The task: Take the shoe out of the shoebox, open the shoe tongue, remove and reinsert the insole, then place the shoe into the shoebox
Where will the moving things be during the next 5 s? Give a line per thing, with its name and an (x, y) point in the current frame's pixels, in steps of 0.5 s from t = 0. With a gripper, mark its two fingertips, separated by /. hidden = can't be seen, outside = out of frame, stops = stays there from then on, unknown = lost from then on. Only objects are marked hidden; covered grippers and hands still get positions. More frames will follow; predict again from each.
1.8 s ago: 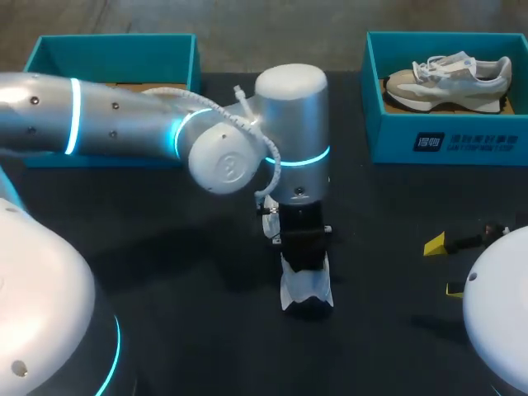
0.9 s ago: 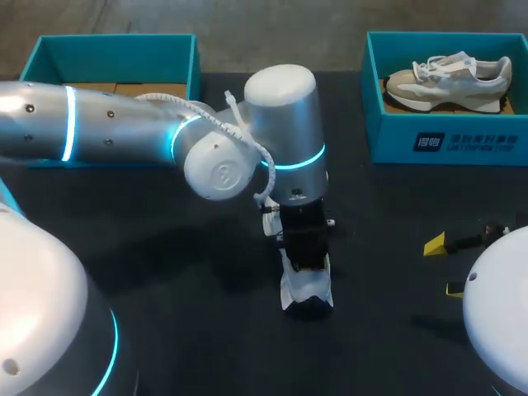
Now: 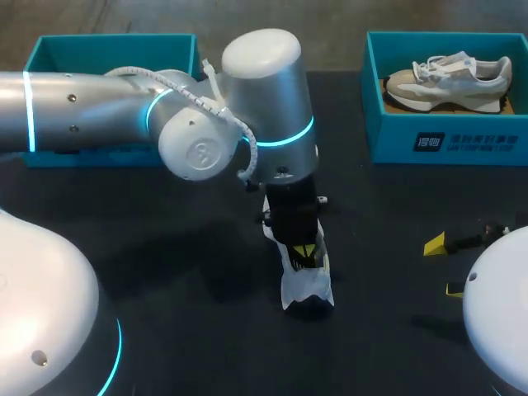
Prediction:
robot's left gripper: (306, 251)/(305, 251) (314, 245)/(297, 247) (315, 244)/(300, 245) (316, 234)/(294, 236) (315, 228)/(281, 231) (314, 221)/(280, 225) (310, 196)/(280, 201) (308, 192)/(296, 194) (304, 213)/(294, 215) (296, 236)/(287, 238) (307, 222)/(298, 224)

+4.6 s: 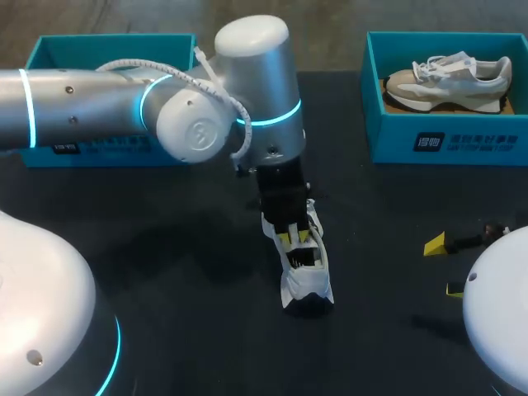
robot's left gripper: (299, 238)/(291, 240) (305, 220)/(296, 222) (307, 225)/(298, 226) (309, 213)/(281, 215) (321, 203)/(272, 208) (318, 206)/(269, 213) (315, 211)/(276, 233) (307, 203)/(286, 241) (313, 231)/(305, 273) (307, 251)/(303, 293) (311, 260)/(308, 300)

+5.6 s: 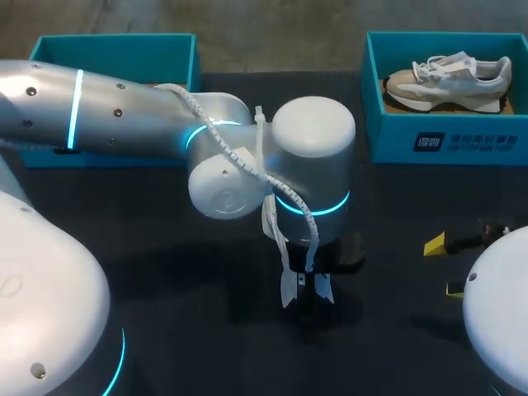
white sneaker with black patches: (299, 247) (299, 247) (299, 232) (285, 203) (270, 173) (226, 134) (164, 87) (108, 48) (83, 39) (77, 38) (61, 35)
robot's left gripper: (308, 273)/(308, 314) (309, 286)/(311, 308) (309, 282)/(310, 290) (291, 259)/(290, 267) (253, 228)/(249, 235) (200, 179)/(194, 185) (142, 129)/(137, 135) (79, 90)/(75, 95) (62, 80)/(58, 85) (53, 76)/(50, 81) (35, 74)/(31, 80)

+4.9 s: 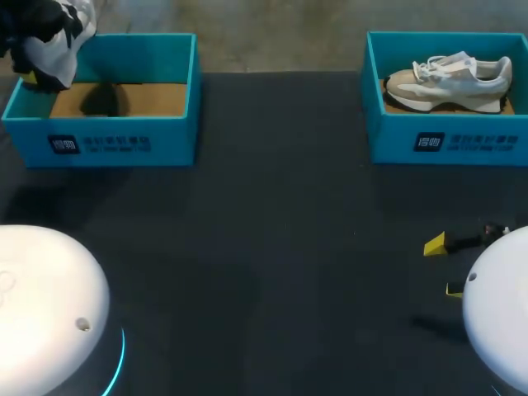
white sneaker with black patches: (59, 35) (65, 34) (69, 37) (72, 47) (75, 51) (80, 59) (89, 71) (99, 82) (103, 91) (107, 99) (109, 105)
robot's left gripper: (35, 75)/(32, 80) (25, 66)/(19, 70) (13, 63)/(5, 66) (6, 60)/outside (4, 58)/outside (16, 57)/(8, 56) (30, 70)/(23, 69) (38, 77)/(30, 76) (43, 85)/(36, 83) (49, 95)/(42, 93) (53, 104)/(46, 102)

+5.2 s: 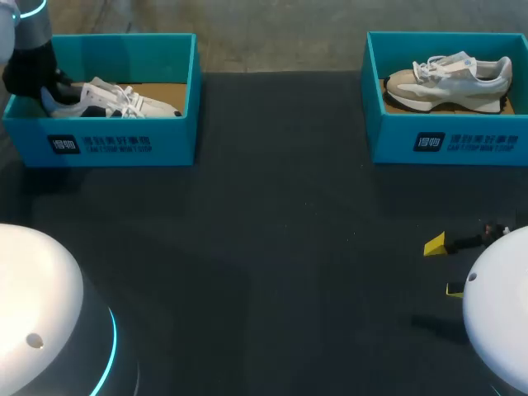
robot's left gripper: (53, 108)/(46, 106) (51, 112)/(44, 110) (48, 116)/(42, 115) (52, 116)/(45, 115) (54, 116)/(47, 115) (56, 121)/(49, 120) (64, 112)/(38, 108) (59, 84)/(23, 82) (56, 75)/(18, 73) (47, 70)/(7, 69) (46, 73)/(6, 71)

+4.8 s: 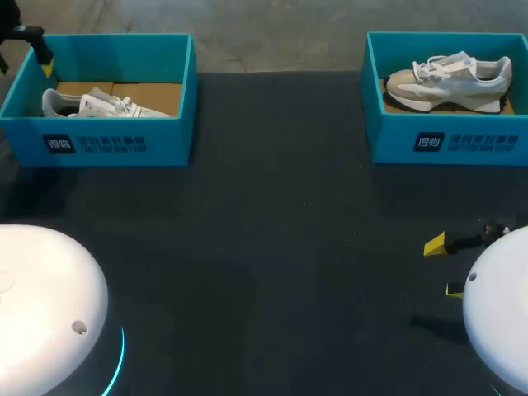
robot's right gripper: (425, 253)/(445, 287) (425, 253)/(445, 287) (426, 234)/(452, 265) (435, 187)/(465, 213) (433, 144)/(467, 163) (420, 107)/(457, 115) (438, 86)/(476, 91) (461, 83)/(499, 86) (478, 71)/(516, 75) (481, 61)/(519, 65) (474, 66)/(511, 68)

